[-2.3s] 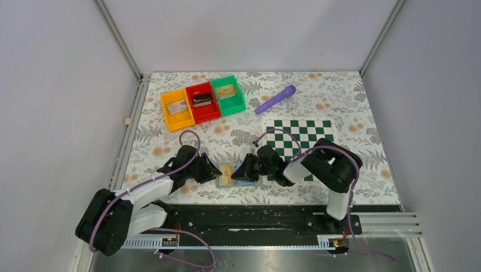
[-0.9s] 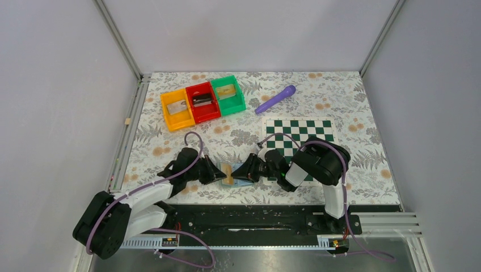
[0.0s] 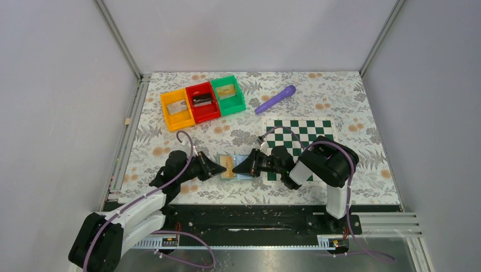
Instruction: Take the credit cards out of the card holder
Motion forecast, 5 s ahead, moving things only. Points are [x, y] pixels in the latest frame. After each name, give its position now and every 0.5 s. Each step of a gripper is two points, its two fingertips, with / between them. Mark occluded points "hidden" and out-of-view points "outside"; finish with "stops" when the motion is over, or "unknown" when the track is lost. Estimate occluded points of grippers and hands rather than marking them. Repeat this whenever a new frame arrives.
open green card holder with cards: [235, 167] [233, 172] [232, 175] [232, 172] [231, 168] [230, 166] [229, 165] [228, 169] [226, 174] [224, 167] [220, 160]
robot's left gripper: [226, 169]/[226, 169] [222, 170]/[223, 169] [222, 173]/[222, 173] [221, 169]/[221, 169] [221, 167]/[221, 166] [220, 164]/[220, 164] [220, 161]/[220, 161] [218, 163]/[219, 160] [216, 168]/[217, 166] [212, 160]/[212, 159] [207, 157]/[207, 157]

